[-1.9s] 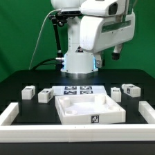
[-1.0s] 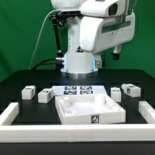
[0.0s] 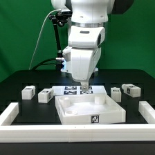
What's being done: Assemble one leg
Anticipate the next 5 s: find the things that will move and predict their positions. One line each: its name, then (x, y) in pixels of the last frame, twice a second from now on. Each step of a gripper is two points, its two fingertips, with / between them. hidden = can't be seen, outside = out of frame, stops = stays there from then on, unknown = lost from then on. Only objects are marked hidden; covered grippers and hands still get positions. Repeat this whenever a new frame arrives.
white square tabletop: (89, 109) (89, 109) (89, 109) (89, 109) (89, 109) (89, 109) (84, 111) (83, 111) (95, 112) (108, 113) (117, 114)
gripper: (86, 89)/(90, 79) (85, 92)/(85, 83) (81, 95)/(80, 85) (77, 99)/(74, 89) (73, 107)/(71, 97) (75, 104)/(74, 98) (74, 102)/(74, 101) (74, 102)/(74, 101) (83, 103)/(83, 102) (97, 104)/(97, 103) (105, 106)/(104, 105)

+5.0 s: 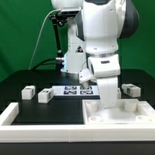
gripper: (105, 106)/(104, 105) (103, 107)/(102, 104) (104, 111)/(101, 101) (105, 109)/(102, 98) (112, 88)/(110, 80) (108, 88)/(113, 80) (111, 87)/(126, 81) (126, 84)/(141, 79) (127, 82)/(142, 76) (128, 83)/(143, 78) (123, 88)/(137, 82)

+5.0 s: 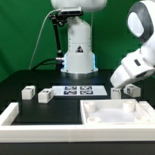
white table leg with tags: (132, 90) (132, 90) (132, 90) (132, 90) (132, 86) (132, 82) (133, 76) (132, 76) (131, 78) (130, 76) (136, 78)
gripper: (123, 88)/(137, 82) (124, 89)/(139, 85) (125, 91)/(140, 88) (125, 92)/(139, 88) (128, 91)/(135, 90) (129, 87)/(135, 85) (129, 73)/(136, 71) (129, 77)/(136, 75) (128, 78)/(135, 77) (124, 76)/(132, 75) (135, 77)/(143, 76)

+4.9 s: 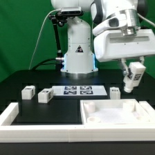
white table leg with tags: (134, 77) (144, 85) (146, 85) (147, 87) (145, 95) (148, 92) (146, 99) (146, 102) (145, 103) (144, 104) (144, 105)
gripper: (132, 75)/(140, 74) (140, 84)/(148, 83) (144, 83)/(154, 81) (141, 83)/(151, 82) (140, 94)/(150, 92) (143, 89)/(153, 88) (139, 100)/(150, 98) (139, 100)/(150, 98) (136, 105)/(146, 103) (130, 108)/(152, 103) (130, 106)/(152, 101)

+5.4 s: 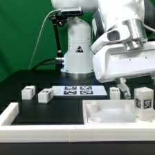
gripper: (133, 96)/outside (132, 100)/(154, 94) (133, 101)/outside (138, 99)/(151, 94) (137, 99)/(149, 96) (135, 98)/(148, 97) (139, 97)/(149, 99) (140, 96)/(151, 100) (138, 96)/outside (135, 98)/outside (134, 103)/outside

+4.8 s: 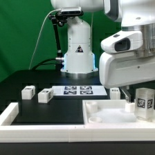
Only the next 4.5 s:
gripper: (134, 102)/outside (135, 104)/outside (140, 102)/(150, 98) (137, 102)/(150, 99) (135, 102)/(147, 102) (137, 101)/(145, 103) (135, 99)/(148, 105) (134, 97)/outside (135, 99)/outside (133, 102)/outside

